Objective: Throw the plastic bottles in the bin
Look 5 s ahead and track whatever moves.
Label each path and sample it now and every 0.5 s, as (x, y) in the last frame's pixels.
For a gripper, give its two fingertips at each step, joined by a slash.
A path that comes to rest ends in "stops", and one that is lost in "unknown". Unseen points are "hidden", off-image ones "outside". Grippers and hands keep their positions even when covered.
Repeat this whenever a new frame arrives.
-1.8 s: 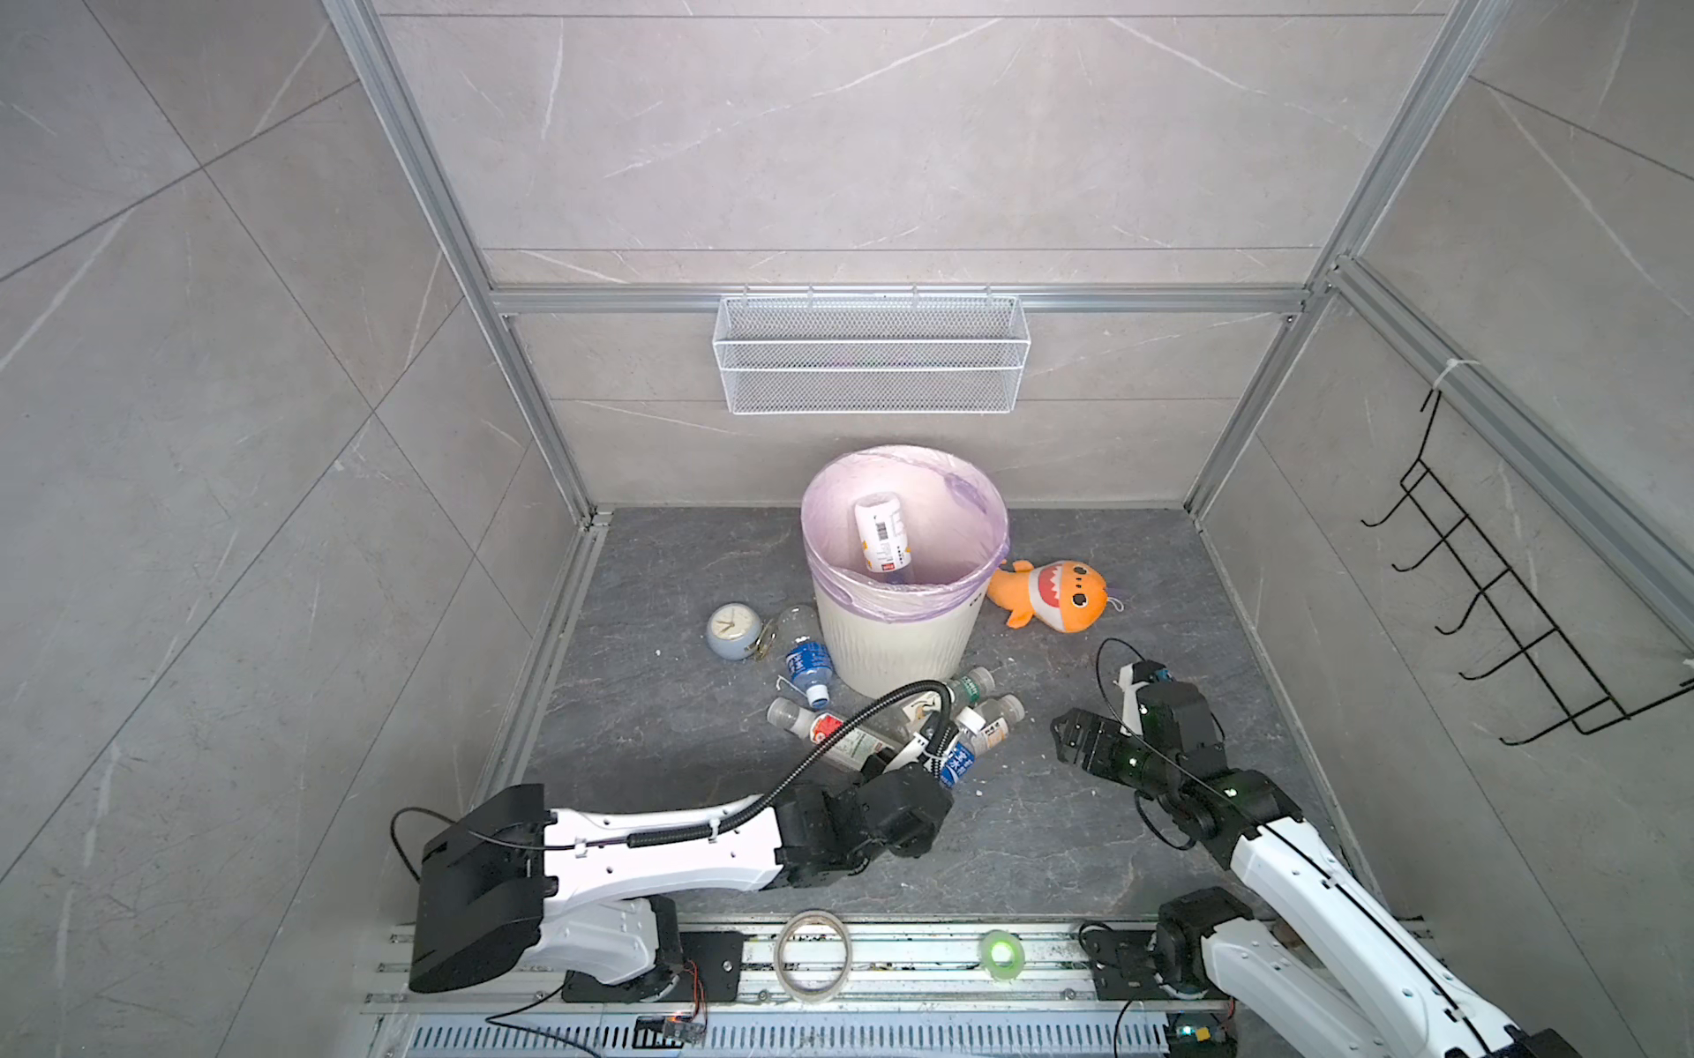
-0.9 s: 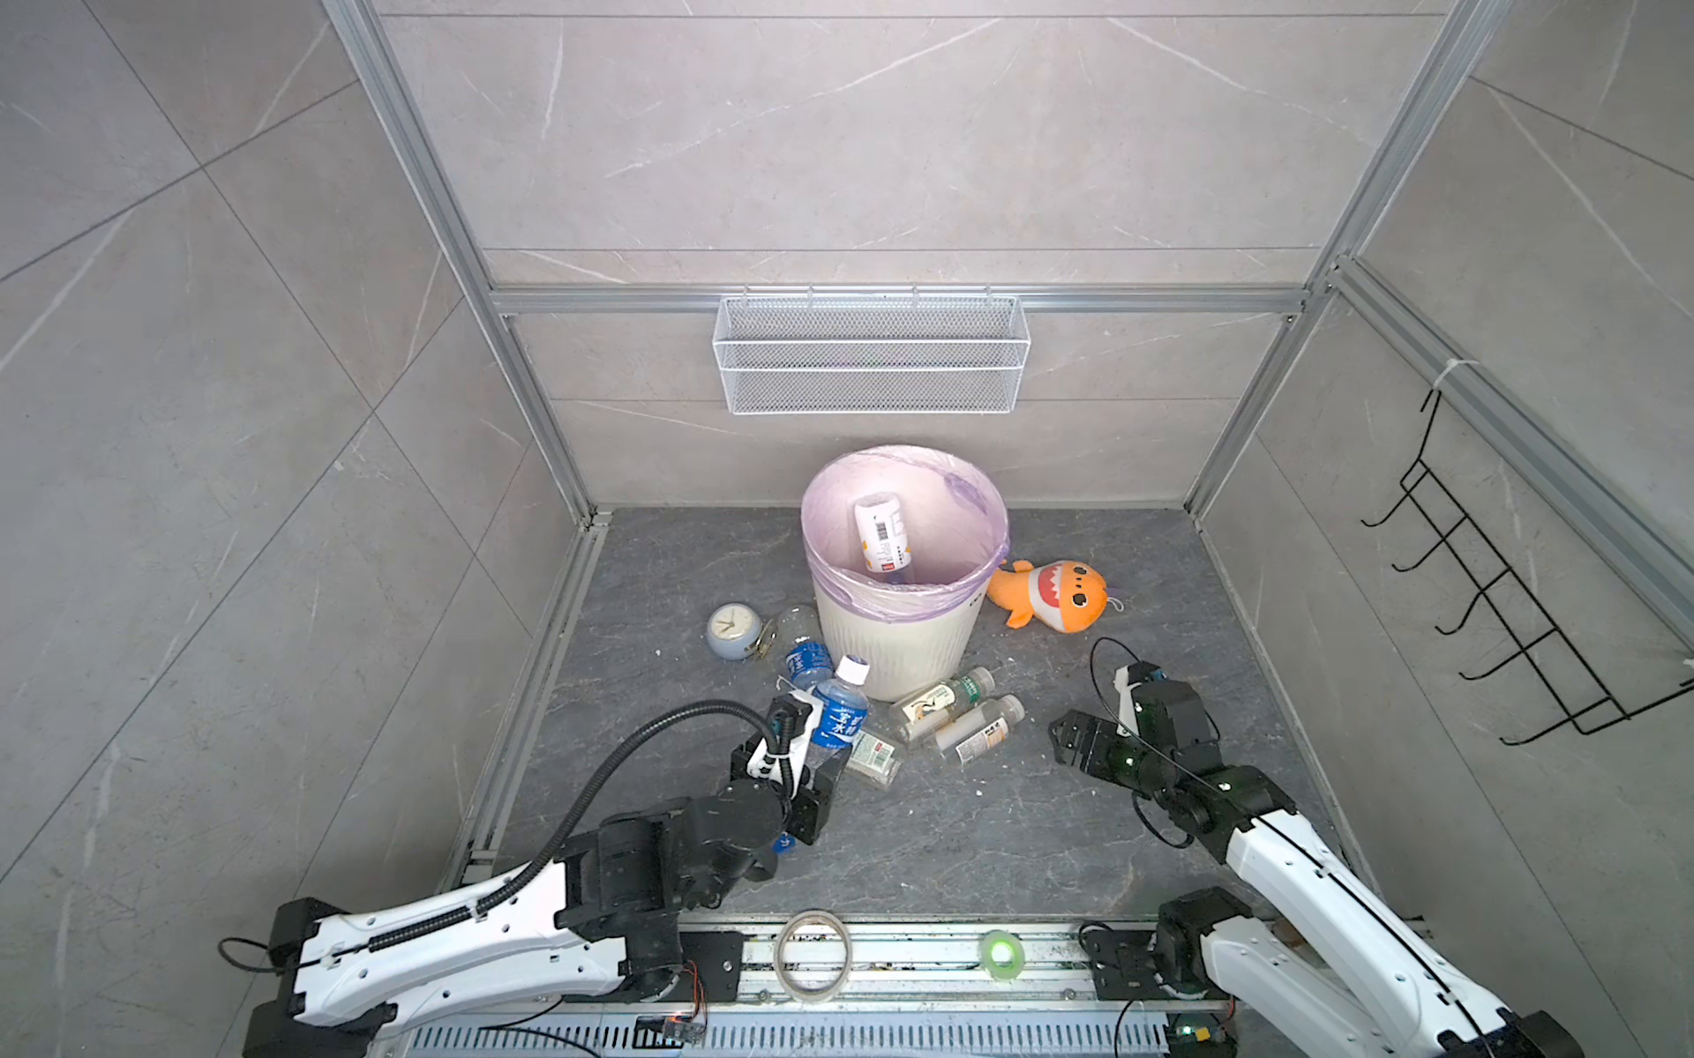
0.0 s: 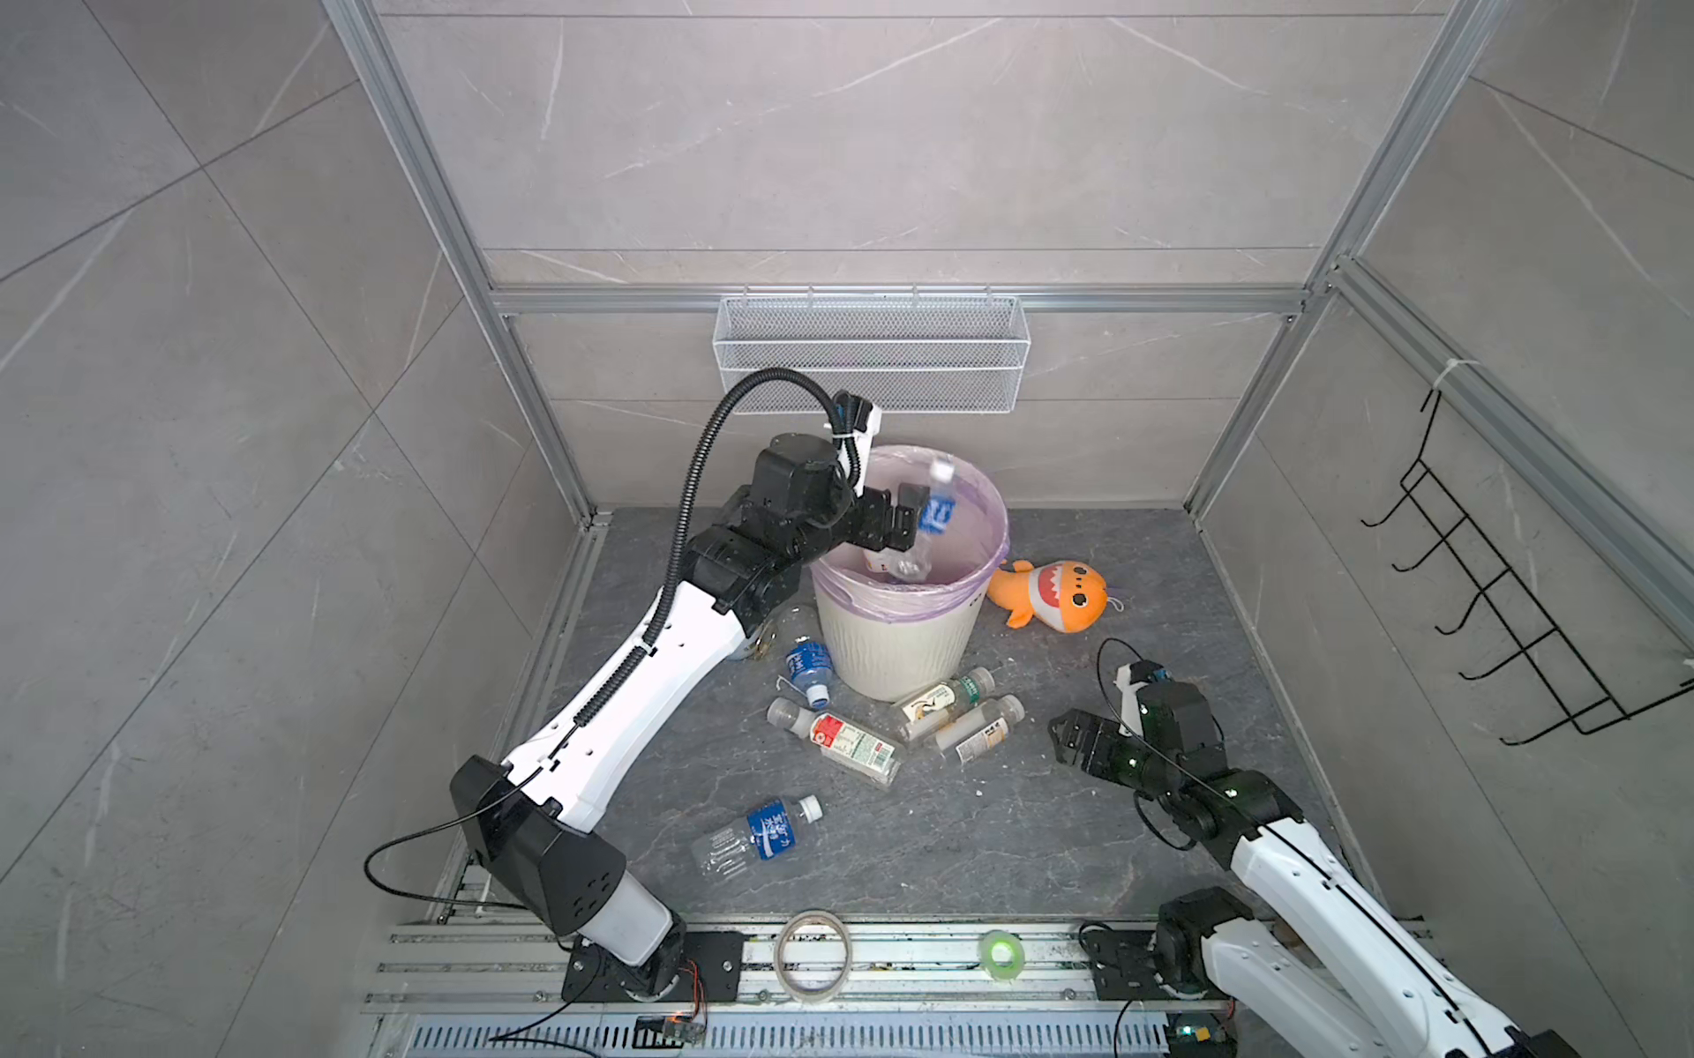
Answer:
clear bottle with blue label: (924, 524) (911, 561) stops
clear bottle with blue label: (757, 836) (757, 836) (757, 836) (757, 836) (757, 836) (757, 836) (757, 838) (759, 840) (761, 838) (765, 820) (769, 793)
left gripper: (908, 489)/(916, 532) (874, 527)/(858, 588) (828, 618)/(816, 670) (820, 721)/(806, 768) (817, 774)/(807, 828) (800, 798)/(803, 851) (788, 808)/(802, 856) (774, 820)/(802, 857) (758, 828)/(797, 854) (756, 817)/(793, 840) (764, 795)/(792, 820)

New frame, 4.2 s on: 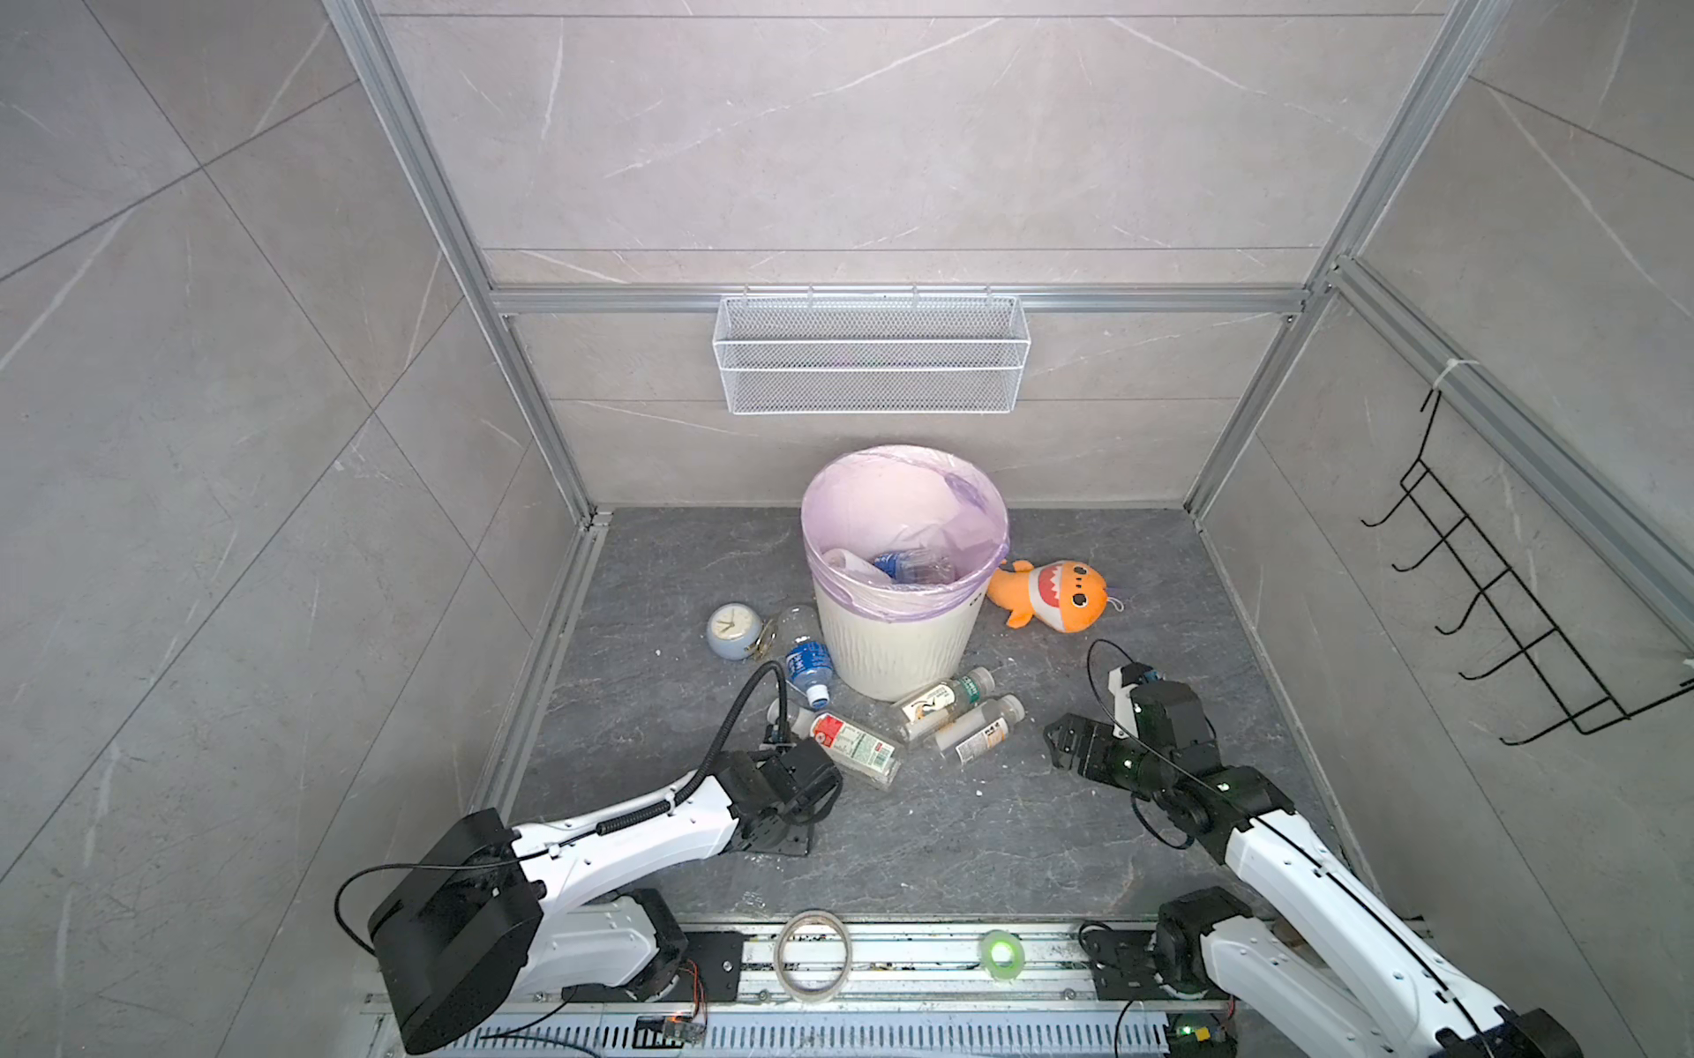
clear bottle with blue label: (762, 836) (767, 809) (771, 783) (784, 726) (858, 591) (910, 541) stops
left gripper: (752, 831)/(794, 852) (759, 808)/(793, 832) (767, 786)/(792, 812) (788, 728)/(801, 761) (871, 534)/(866, 582) (896, 457)/(879, 518) (865, 527)/(845, 591) (842, 611)/(826, 668) (823, 672)/(812, 724) (807, 719)/(798, 767) (796, 741)/(788, 784)
right gripper: (1046, 725)/(1053, 759) (1044, 726)/(1053, 760) (1043, 727)/(1053, 761) (1043, 727)/(1053, 762) (1043, 727)/(1053, 762) (1043, 727)/(1053, 762) (1043, 726)/(1053, 762) (1037, 728)/(1049, 767) (996, 745)/(1010, 785) (923, 771)/(941, 814) (840, 770)/(867, 808)

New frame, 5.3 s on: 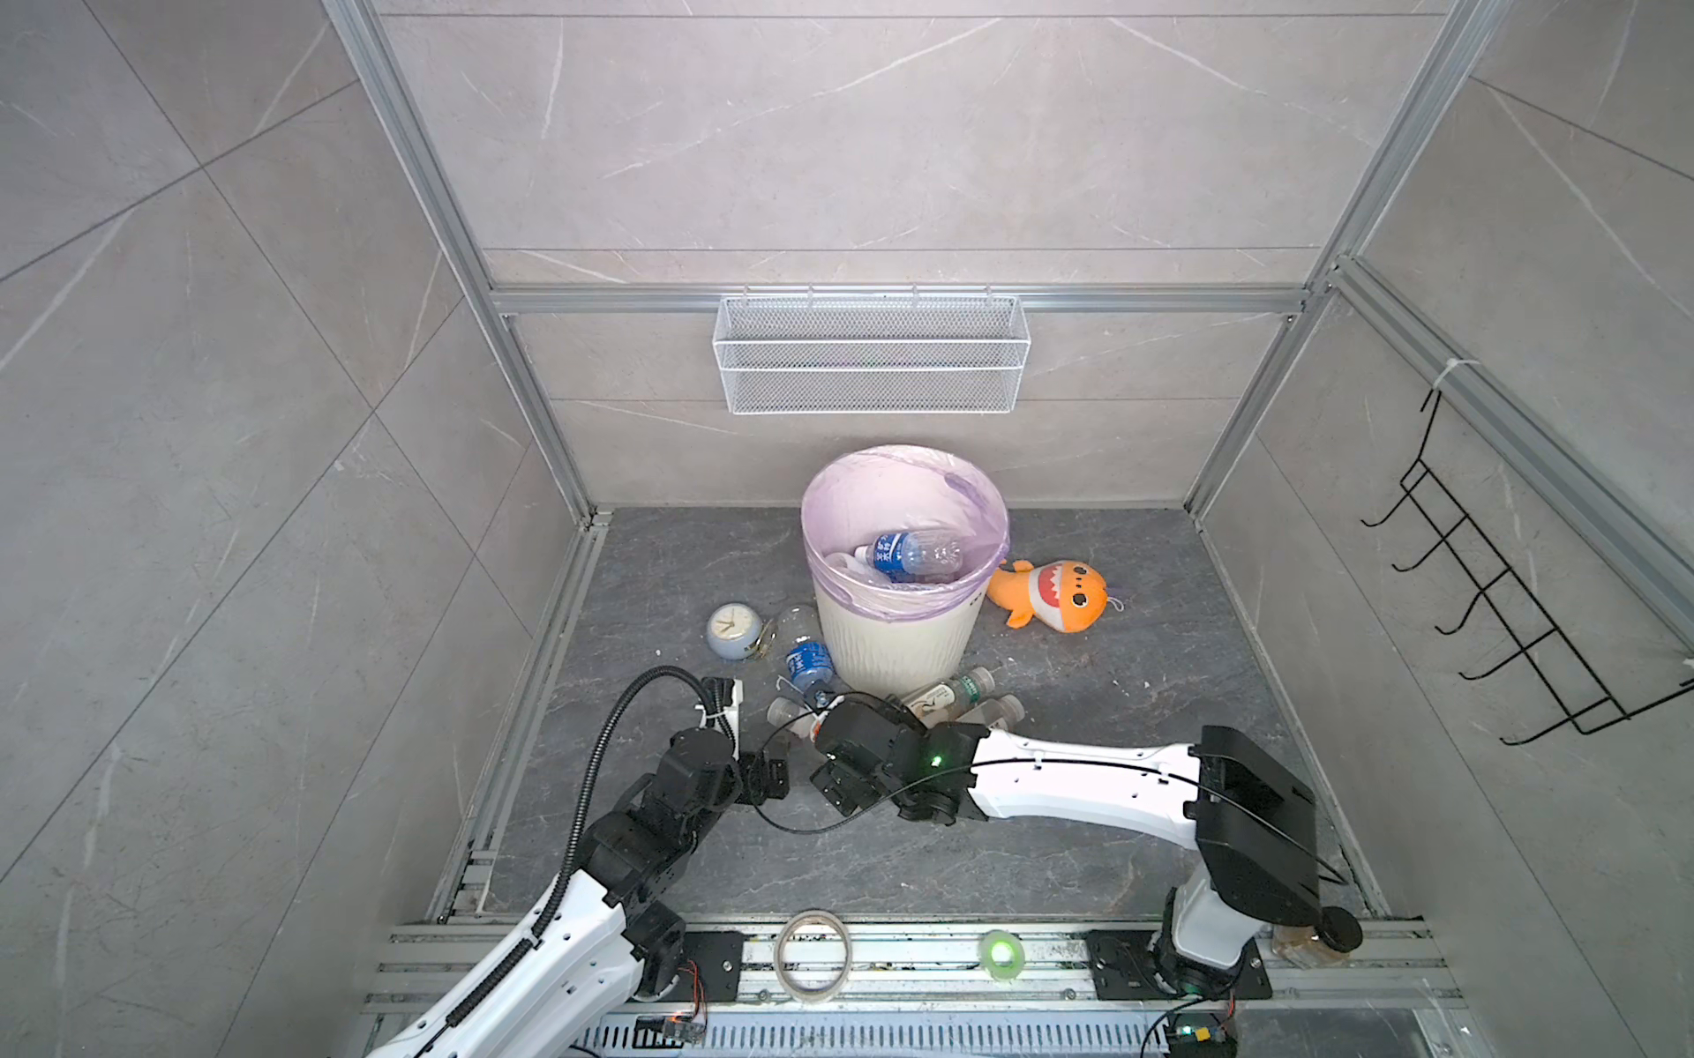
clear bottle with red label: (836, 738) (836, 741) (836, 749) (840, 755) (846, 759) (866, 755) (924, 733) (981, 711) (1010, 672) (923, 568) (872, 526)
right gripper: (813, 772)/(844, 809) (810, 762)/(842, 796) (813, 764)/(844, 796) (821, 767)/(851, 800) (836, 778)/(871, 807) (867, 787)/(905, 815) (917, 768)/(957, 788) (966, 748)/(1009, 762) (995, 705)/(1036, 717) (941, 565)/(959, 601) (937, 528)/(942, 577)

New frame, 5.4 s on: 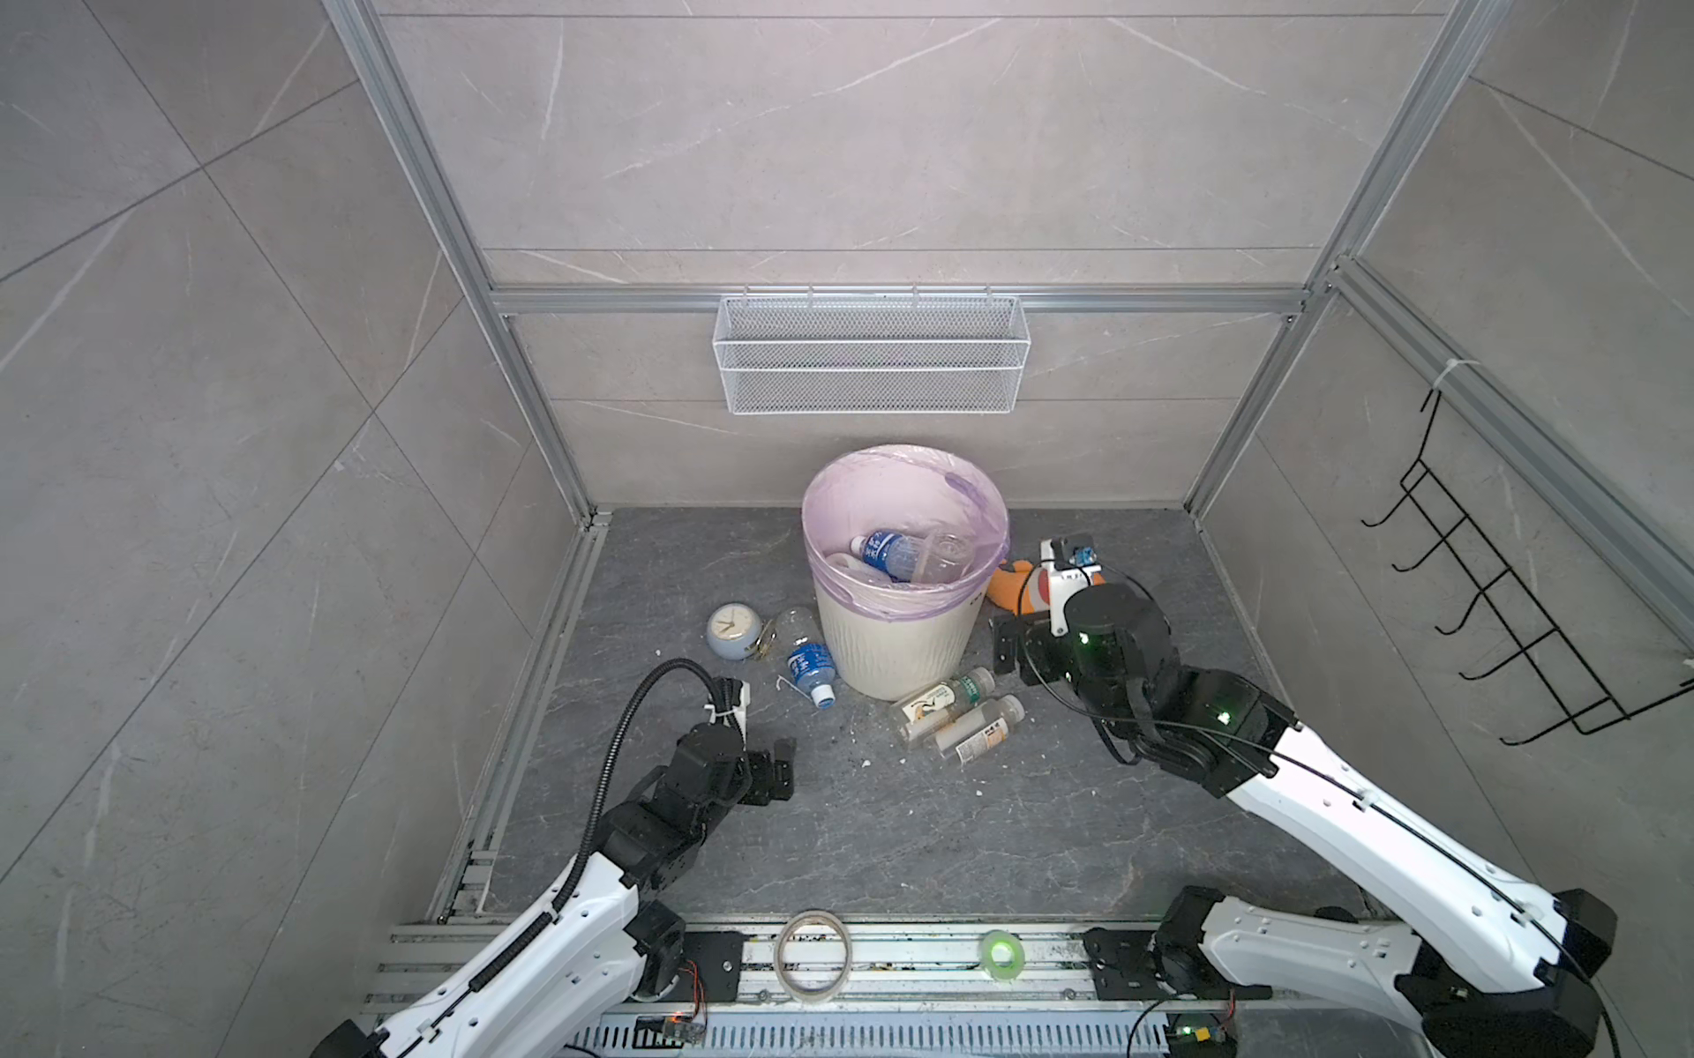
clear bottle with blue label: (908, 553) (883, 543) (868, 537) stops
clear bottle with blue label: (807, 656) (807, 656) (807, 656) (807, 656) (807, 656) (807, 656) (804, 662) (797, 681) (783, 716) (769, 749) (762, 705)
left gripper: (794, 743)/(791, 788) (782, 679)/(790, 720) (782, 631)/(795, 669) (795, 622)/(805, 659) (804, 623)/(805, 660) (809, 626)/(798, 663) (805, 633)/(794, 669) (800, 652)/(789, 688) (794, 690)/(784, 727) (788, 726)/(777, 766) (781, 694)/(769, 741)
right gripper: (995, 622)/(1000, 669) (1020, 706)/(1025, 752) (1034, 755)/(1040, 800) stops

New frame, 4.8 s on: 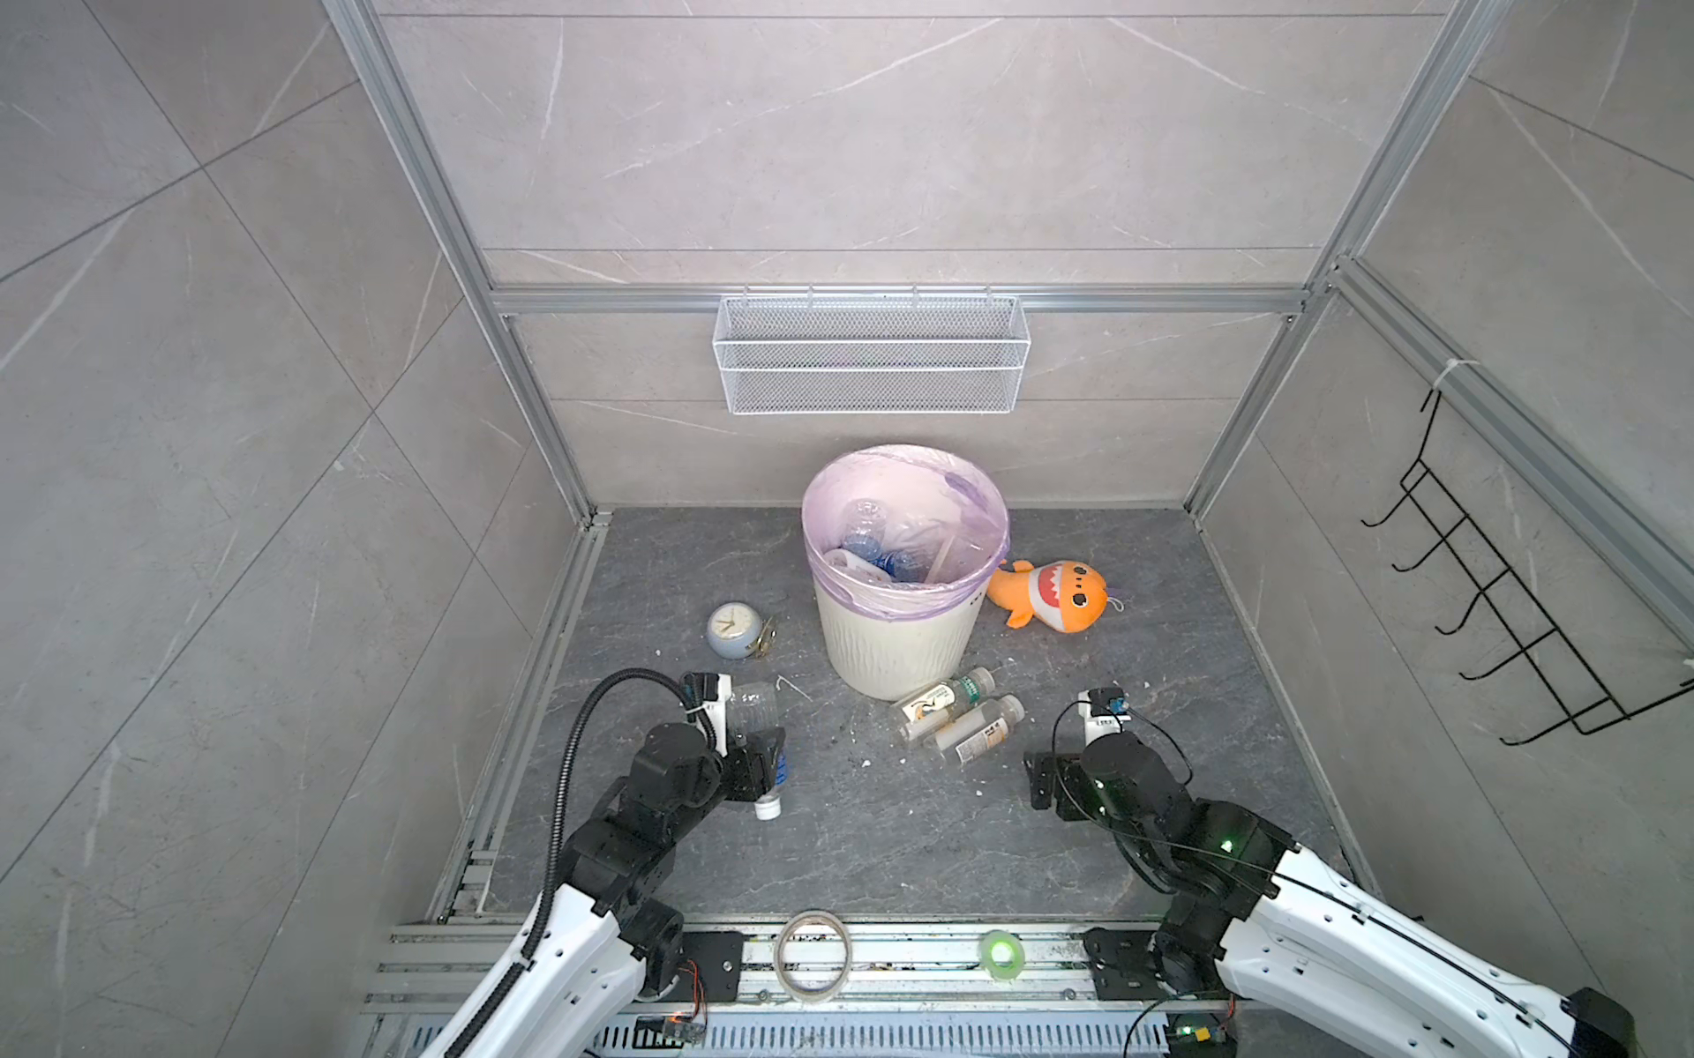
clear bottle with blue label: (760, 749) (765, 640) (908, 545) stops
left gripper: (778, 735)/(768, 778) (786, 632)/(770, 685) (897, 442)/(876, 492) (858, 488)/(837, 548) (824, 597)/(808, 648) (806, 678)/(798, 722) (804, 708)/(793, 752) (802, 720)/(792, 767) stops
right gripper: (1027, 756)/(1035, 801) (1027, 754)/(1035, 801) (1032, 751)/(1043, 801) (1025, 755)/(1032, 802) (998, 746)/(1002, 788) (962, 726)/(962, 762) (954, 718)/(954, 752) (955, 710)/(955, 745) (966, 711)/(966, 750) (975, 714)/(973, 755) (984, 723)/(986, 765)

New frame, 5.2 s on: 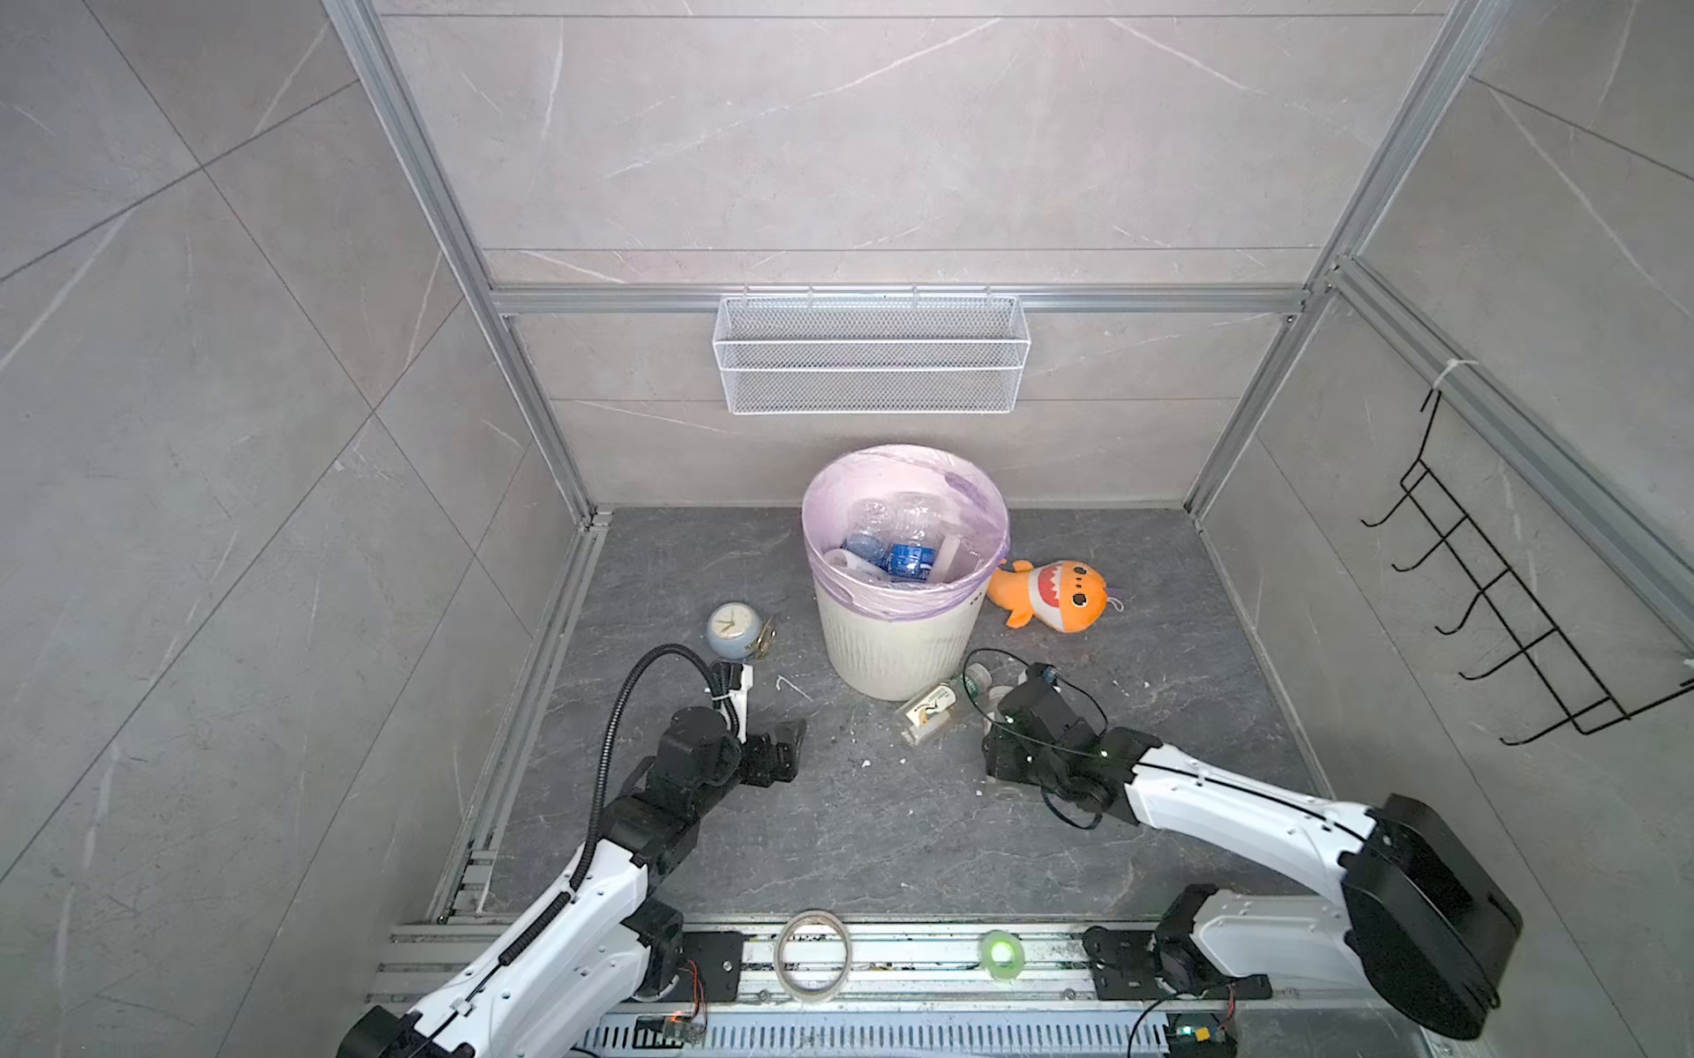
small bottle with white cap: (1003, 725) (1013, 719) (1001, 595) (922, 526) (876, 534) stops
right gripper: (987, 727)/(993, 770) (995, 729)/(1019, 760) (974, 608)/(1006, 637) (941, 490)/(955, 534) (973, 519)/(977, 572) (987, 630)/(984, 674) (960, 672)/(952, 708) (938, 677)/(929, 712) (925, 678)/(914, 713) (933, 681)/(923, 718) (948, 685)/(940, 725)

